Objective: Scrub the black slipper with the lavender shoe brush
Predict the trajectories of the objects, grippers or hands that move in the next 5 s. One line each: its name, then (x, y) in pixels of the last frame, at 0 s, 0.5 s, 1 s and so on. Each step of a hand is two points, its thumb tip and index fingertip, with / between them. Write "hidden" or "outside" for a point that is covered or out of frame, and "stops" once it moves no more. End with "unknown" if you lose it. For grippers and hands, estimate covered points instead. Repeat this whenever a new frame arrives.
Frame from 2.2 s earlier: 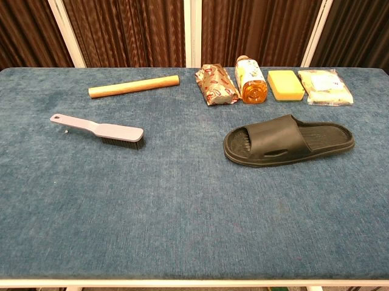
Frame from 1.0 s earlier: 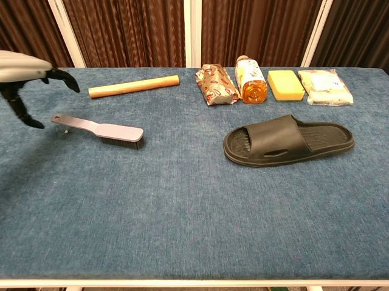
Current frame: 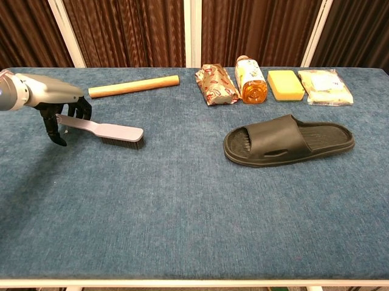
lavender shoe brush: (105, 130) (106, 130) (106, 131) (106, 131) (109, 126) (112, 124) (123, 109) (121, 39) (114, 9) (115, 9) (133, 31)
left robot hand: (65, 145)/(87, 121) (66, 149)/(83, 128) (65, 151)/(77, 133) (66, 148)/(70, 136) (76, 133)/(71, 122) (84, 124)/(73, 125) (89, 121)/(86, 122) (98, 76)/(100, 81) (98, 52)/(96, 57) (93, 55)/(90, 59) (102, 73)/(96, 73)
right robot hand: outside outside outside outside outside outside outside outside outside (376, 150)/(341, 93) (347, 150)/(316, 107)

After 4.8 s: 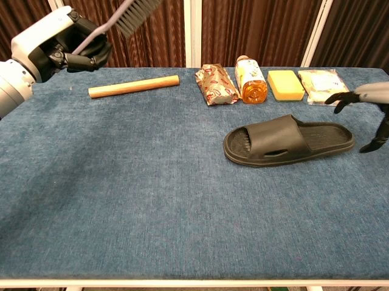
lavender shoe brush: (120, 15) (152, 54) (165, 78) (167, 98) (161, 114) (156, 109) (154, 115) (154, 112) (155, 116) (155, 131) (120, 110)
black slipper: (286, 142) (270, 139) (224, 130) (201, 135) (201, 130) (199, 138) (195, 134) (195, 135) (194, 137) (196, 134) (207, 143)
left robot hand: (94, 64)/(89, 65) (112, 86)/(108, 85) (120, 97)/(116, 96) (125, 112)/(120, 110) (118, 127)/(115, 125) (119, 118)/(115, 116) (119, 133)/(115, 130) (118, 125)/(114, 123) (121, 136)/(118, 134) (114, 146)/(112, 144) (80, 128)/(77, 126)
right robot hand: (360, 151)/(326, 102) (327, 148)/(302, 114) (279, 144)/(257, 112) (257, 147)/(236, 116) (253, 141)/(236, 112) (252, 147)/(233, 118) (250, 143)/(231, 115) (249, 145)/(230, 117) (248, 146)/(230, 117) (250, 144)/(231, 116) (272, 133)/(245, 86)

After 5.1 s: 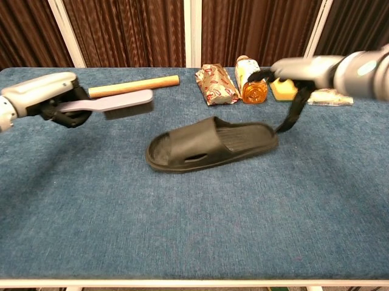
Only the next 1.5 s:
lavender shoe brush: (112, 104) (81, 128) (71, 144) (70, 144)
left robot hand: (72, 124)/(69, 122) (51, 140)/(49, 129) (66, 141)/(70, 95) outside
right robot hand: (277, 131)/(249, 79) (369, 83)/(337, 15) outside outside

